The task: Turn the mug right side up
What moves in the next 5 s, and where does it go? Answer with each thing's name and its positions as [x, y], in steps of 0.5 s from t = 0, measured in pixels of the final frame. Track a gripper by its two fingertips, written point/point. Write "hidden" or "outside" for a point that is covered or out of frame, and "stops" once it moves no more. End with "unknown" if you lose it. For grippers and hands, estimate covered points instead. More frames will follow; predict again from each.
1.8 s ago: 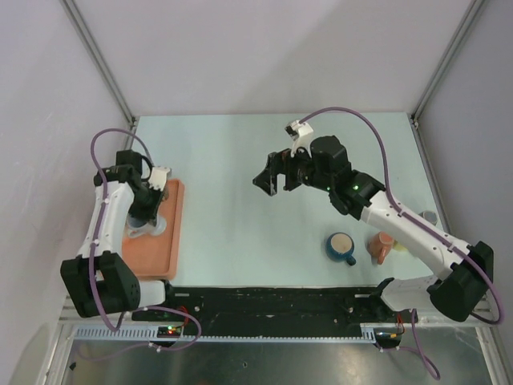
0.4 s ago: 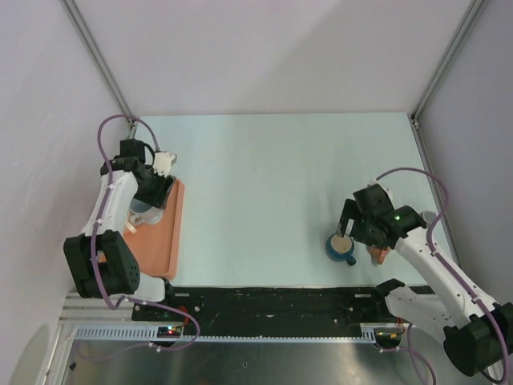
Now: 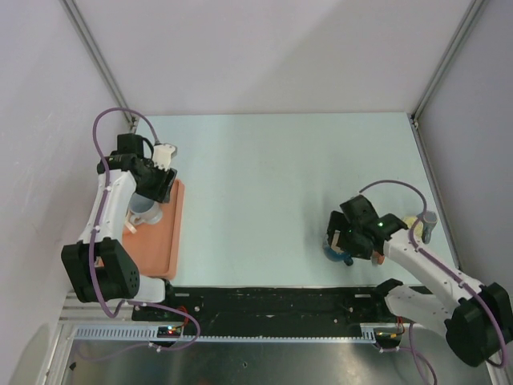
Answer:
dark blue mug: [337, 247] hidden [324, 233] [298, 187] [259, 140] [236, 136] [211, 146] hidden hidden hidden hidden
robot's left gripper: [153, 194]/[169, 200] [154, 195]/[170, 201] [161, 189]/[176, 195] [185, 178]/[203, 187] [222, 148]/[231, 160] [230, 140]/[235, 147] [226, 151]/[227, 151] [149, 239]/[150, 239] [126, 257]/[126, 257] [130, 255]/[130, 255] [120, 249]/[135, 252]
robot's right gripper: [324, 246]/[350, 254] [308, 249]/[332, 251] [326, 251]/[327, 250] [310, 228]/[312, 228] [247, 163]/[249, 163] [225, 168]/[226, 168] [218, 172]/[232, 170] [246, 195]/[269, 189] [254, 194]/[278, 186] [273, 189]/[299, 182] [368, 193]/[397, 206]

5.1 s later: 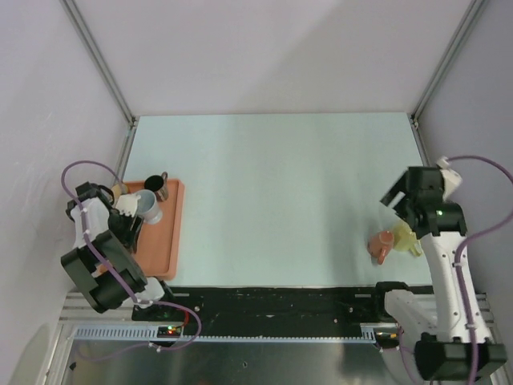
yellow mug: [408, 235] [408, 235] [408, 233] [381, 222] [353, 218] [334, 217] [315, 215] [282, 199] [264, 184] [242, 180] [188, 210]
robot's left gripper: [118, 247]/[135, 251] [113, 229]/[132, 233] [121, 225]/[140, 230] [121, 225]/[140, 230] [121, 225]/[140, 230] [121, 225]/[140, 230] [124, 198]/[144, 204] [203, 164]/[215, 181] [234, 171]/[236, 182] [238, 183]/[238, 183] [190, 221]/[190, 221]
robot's right gripper: [392, 201]/[419, 221] [432, 227]/[438, 256] [425, 239]/[421, 256] [400, 223]/[400, 237] [358, 202]/[365, 215] [337, 201]/[338, 202] [304, 195]/[306, 196] [258, 167]/[260, 168] [241, 149]/[243, 148] [234, 149]/[241, 145] [246, 166]/[271, 167]

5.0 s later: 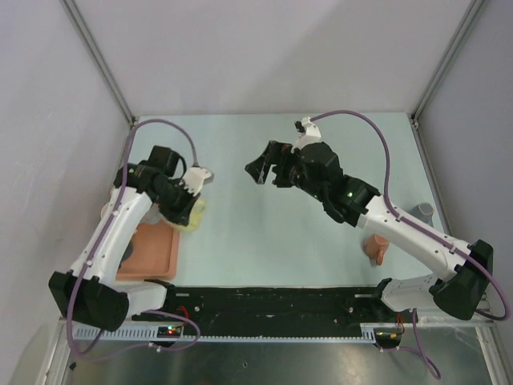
yellow mug: [184, 213] [149, 228] [151, 225] [151, 220] stops
dark brown mug: hidden [157, 185] [159, 184] [161, 180] [165, 181] [169, 184] stops
pale blue mug: [145, 207] hidden hidden hidden hidden hidden [143, 196] [143, 196] hidden hidden [143, 194]
robot's left gripper: [186, 222]/[186, 223] [149, 237]/[150, 237] [152, 235]/[153, 236] [154, 228]/[154, 228] [156, 225]/[159, 228] [153, 207]/[165, 220] [153, 162]/[175, 169] [157, 163]/[173, 169] [162, 173]/[165, 175] [169, 171]/[169, 171] [162, 177]/[162, 177]
robot's right gripper: [247, 167]/[272, 168] [266, 170]/[293, 171] [279, 167]/[307, 169] [305, 165]/[333, 171] [346, 179]/[373, 194] [342, 178]/[369, 193] [338, 183]/[365, 197] [336, 191]/[363, 204] [335, 192]/[362, 205] [339, 188]/[366, 202] [345, 186]/[371, 201]

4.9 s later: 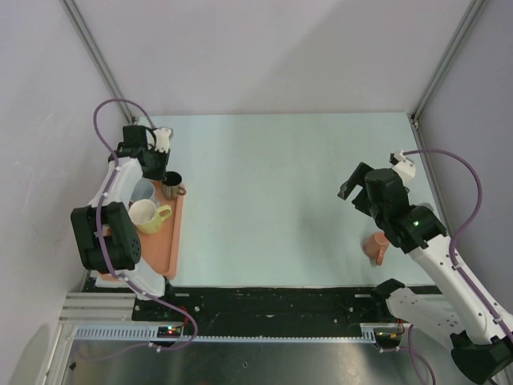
salmon orange mug: [377, 246] [377, 246] [377, 246] [376, 246] [372, 244] [354, 232] [358, 230] [358, 223] [290, 166] [243, 142] [235, 139]
robot's left gripper: [165, 176]/[165, 176] [160, 176]/[160, 176] [151, 175]/[161, 176] [142, 172]/[161, 173] [137, 155]/[159, 157] [140, 163]/[162, 164] [145, 162]/[165, 164] [145, 159]/[167, 161] [191, 135]/[212, 148] [227, 137]/[235, 152] [238, 147]/[238, 148]
robot's right gripper: [344, 186]/[371, 201] [348, 185]/[374, 201] [351, 187]/[376, 204] [383, 201]/[405, 225] [376, 232]/[389, 257] [329, 222]/[352, 235] [353, 230]/[369, 238] [363, 229]/[365, 230] [290, 172]/[292, 172] [242, 160]/[243, 160] [232, 157]/[233, 157]

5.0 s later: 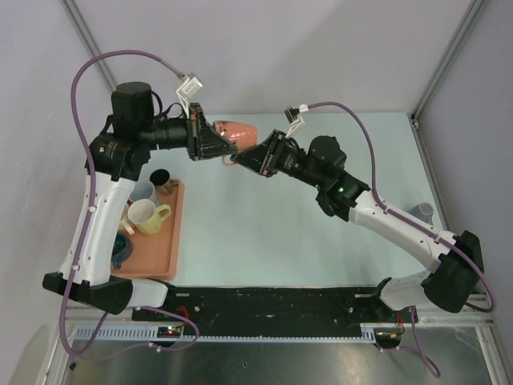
salmon orange mug: [235, 139] hidden [138, 253] [137, 251] [135, 248] stops
robot's left gripper: [237, 148]/[238, 148] [182, 190]/[184, 191] [147, 254]/[148, 255] [144, 257]/[146, 258] [141, 256]/[143, 257] [130, 241]/[146, 252] [135, 204]/[147, 210] [149, 211]/[159, 216] [144, 197]/[159, 204] [123, 171]/[141, 174] [124, 178]/[135, 180]
robot's right gripper: [231, 158]/[233, 158] [243, 193]/[265, 191] [264, 191]/[288, 186] [282, 192]/[308, 188] [298, 183]/[325, 185] [302, 183]/[329, 186] [301, 184]/[327, 187] [304, 185]/[330, 190] [308, 183]/[334, 189] [317, 180]/[342, 188] [318, 183]/[342, 193]

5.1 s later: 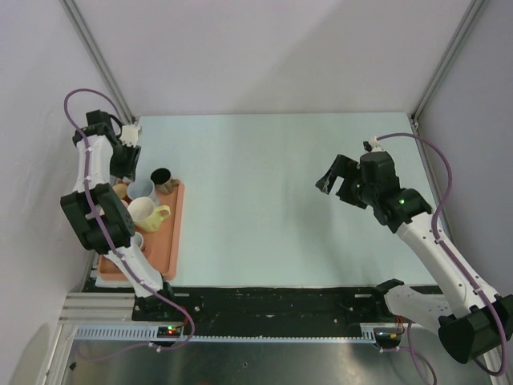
small grey mug: hidden hidden hidden [417, 217] [417, 217] [415, 216] [400, 212] [386, 208] [380, 204] [372, 199] [364, 193]
robot's left gripper: [124, 177]/[134, 179] [131, 186]/[133, 187] [127, 183]/[128, 184] [120, 181]/[129, 183] [114, 174]/[132, 178] stops
robot's right gripper: [318, 184]/[342, 194] [320, 184]/[345, 194] [327, 185]/[352, 196] [369, 188]/[393, 207] [428, 206]/[447, 232] [416, 205]/[437, 226] [399, 207]/[424, 218] [382, 211]/[399, 215] [381, 208]/[396, 212] [364, 200]/[376, 204] [364, 199]/[366, 200]

